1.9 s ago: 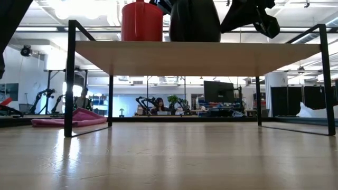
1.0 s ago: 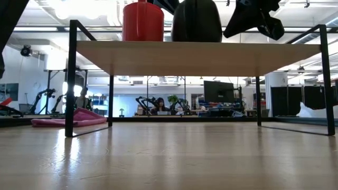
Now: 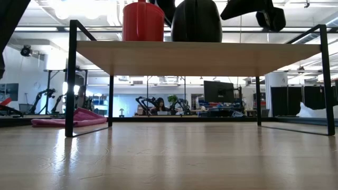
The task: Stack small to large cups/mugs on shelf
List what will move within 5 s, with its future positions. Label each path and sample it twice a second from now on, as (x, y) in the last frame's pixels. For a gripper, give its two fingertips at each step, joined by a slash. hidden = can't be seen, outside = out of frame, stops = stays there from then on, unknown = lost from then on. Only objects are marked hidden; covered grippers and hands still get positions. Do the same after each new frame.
tall dark green cup: hidden hidden hidden hidden hidden hidden hidden hidden (276, 2) (272, 6) (267, 11)
robot's left gripper: (179, 26)/(179, 24) (179, 23)/(180, 21) (175, 22)/(176, 20) (168, 10)/(168, 9) outside outside outside outside outside outside outside
robot's right gripper: (222, 17)/(222, 18) (222, 22)/(222, 22) (224, 28)/(224, 28) (232, 16)/(232, 16) outside outside outside outside outside outside outside

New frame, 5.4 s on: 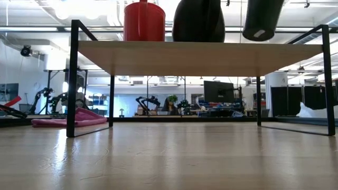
tall dark green cup: (263, 15) (262, 17) (260, 18) (259, 18) stops
robot's left gripper: outside outside outside outside outside outside outside outside outside outside (77, 2)/outside
robot's right gripper: outside (264, 11)/(264, 11) (261, 10)/(263, 13) (262, 12)/(264, 14) (260, 7)/(262, 10) outside outside outside outside outside outside

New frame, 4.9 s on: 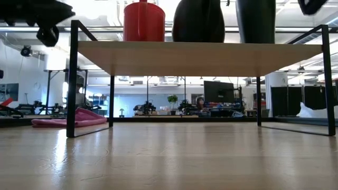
robot's left gripper: (78, 8)/(76, 4) (76, 1)/outside (76, 3)/outside (77, 5)/(76, 2) (78, 7)/(76, 4) (77, 22)/(75, 19) (72, 41)/(71, 39) stops
robot's right gripper: outside outside outside outside (277, 8)/(274, 11) (273, 37)/(272, 40) (270, 54)/(270, 57) stops

